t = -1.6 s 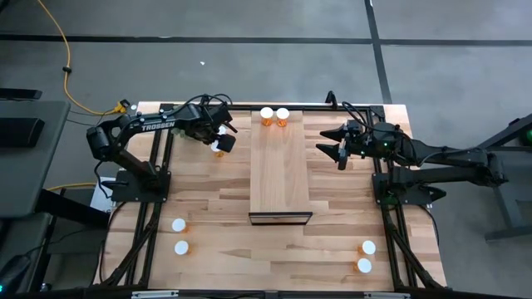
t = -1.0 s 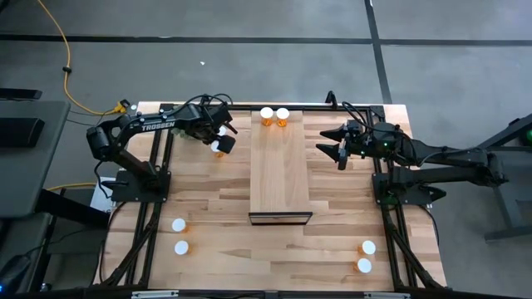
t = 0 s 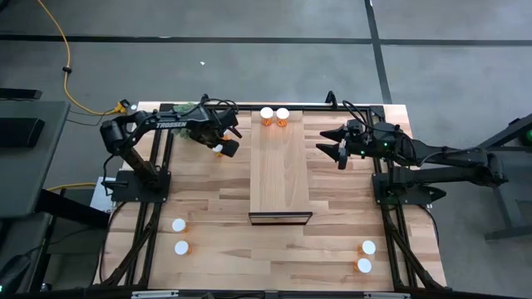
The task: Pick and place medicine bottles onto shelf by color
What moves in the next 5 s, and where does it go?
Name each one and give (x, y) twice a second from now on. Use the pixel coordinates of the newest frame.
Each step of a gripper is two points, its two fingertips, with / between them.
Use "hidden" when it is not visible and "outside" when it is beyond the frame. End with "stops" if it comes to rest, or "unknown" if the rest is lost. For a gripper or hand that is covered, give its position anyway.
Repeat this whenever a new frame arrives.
robot's left gripper: (212, 145)/(225, 151) (211, 144)/(225, 151) (211, 144)/(225, 150) (213, 144)/(224, 149) (215, 145)/(223, 149) (216, 132)/(224, 136) (236, 105)/(243, 111) (246, 109)/(253, 115) (251, 110)/(259, 116) stops

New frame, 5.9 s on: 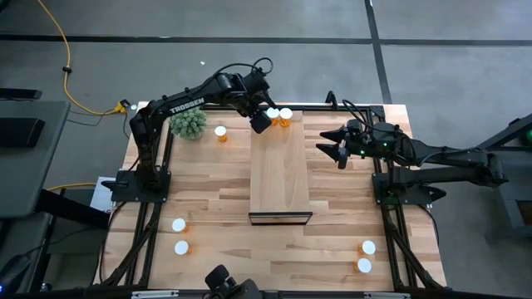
robot's left gripper: (255, 113)/(261, 121) (254, 111)/(262, 122) (250, 88)/(260, 99) (233, 114)/(236, 126) (218, 122)/(221, 136) stops
robot's right gripper: (316, 144)/(319, 135) (316, 144)/(319, 135) (316, 145)/(319, 135) (316, 145)/(319, 134) (316, 143)/(319, 131) (316, 142)/(319, 131) (336, 172)/(345, 166) (355, 227)/(370, 224) (362, 243)/(377, 242) (359, 247)/(375, 244) (362, 249)/(374, 247)

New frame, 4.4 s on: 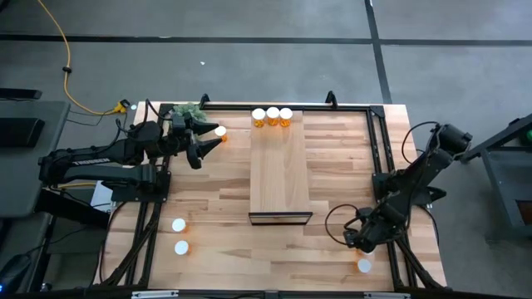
orange pill bottle with white cap: (367, 248) (367, 248) (343, 213) (320, 179) (296, 149) (270, 141) (265, 139) (263, 137) (262, 134) (258, 130) hidden
robot's left gripper: (219, 126)/(222, 139) (219, 126)/(222, 139) (219, 126)/(222, 139) (219, 126)/(222, 139) (219, 125)/(222, 138) (239, 128)/(242, 137) (258, 131)/(258, 132) (259, 133)/(259, 133) (259, 133)/(259, 133) (220, 107)/(220, 107) (201, 98)/(201, 98)
robot's right gripper: (359, 247)/(375, 244) (361, 249)/(374, 246) (365, 247)/(376, 243) (352, 191)/(361, 186) (295, 151)/(303, 143) (276, 149)/(280, 139) (269, 145)/(273, 135) (265, 140)/(269, 130) (259, 136)/(263, 126) (253, 135)/(258, 125) (254, 133)/(259, 124)

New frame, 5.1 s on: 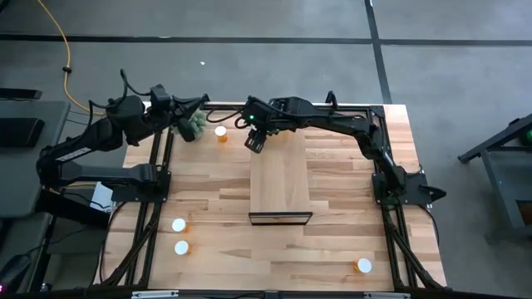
robot's left gripper: (203, 99)/(203, 99) (206, 100)/(206, 100) (206, 100)/(206, 100) (206, 100)/(206, 100) (206, 100)/(206, 100) (206, 100)/(206, 100) (206, 100)/(206, 100) (206, 100)/(206, 100) (209, 105)/(209, 105) (204, 94)/(210, 105) (207, 112)/(211, 127)
robot's right gripper: (254, 133)/(259, 124) (254, 133)/(259, 124) (255, 133)/(261, 124) (254, 133)/(260, 124) (254, 133)/(260, 123) (253, 134)/(261, 122) (278, 149)/(281, 135) (297, 141)/(300, 132) (311, 130)/(312, 118) (310, 130)/(312, 117) (310, 136)/(310, 135)

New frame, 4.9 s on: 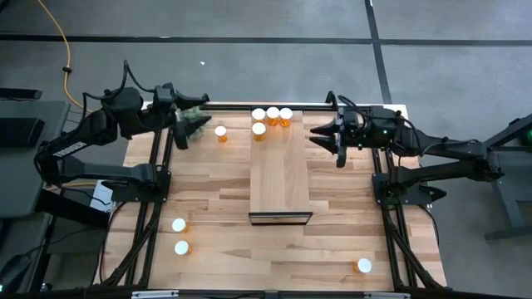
robot's left gripper: (206, 102)/(211, 117) (187, 176)/(191, 191) (175, 206)/(177, 221) (178, 217)/(179, 232) (180, 216)/(181, 232) (180, 216)/(180, 232) (180, 213)/(179, 232) (182, 213)/(180, 232) (181, 214)/(178, 234) stops
robot's right gripper: (309, 138)/(310, 131) (310, 140)/(310, 140) (311, 144)/(311, 144) stops

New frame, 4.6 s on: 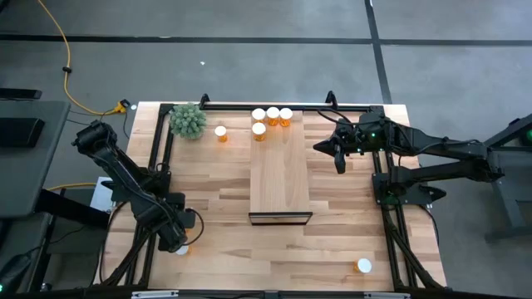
orange pill bottle with white cap: (182, 228) hidden hidden (216, 165) (265, 143) (276, 140) (275, 137) (273, 136) stops
robot's left gripper: (182, 215)/(180, 234) (182, 218)/(180, 231) (178, 207)/(176, 219) (213, 151)/(214, 164) (265, 138)/(265, 152) (273, 131)/(275, 143) (272, 128)/(273, 140) (270, 129)/(271, 140) (270, 127)/(271, 139) (270, 126)/(271, 140) (279, 116)/(281, 131)
robot's right gripper: (313, 147)/(313, 147) (313, 147)/(313, 147) (313, 147)/(313, 147) (313, 146)/(313, 146) (308, 149)/(308, 149) (300, 150)/(300, 150) (304, 145)/(304, 145) stops

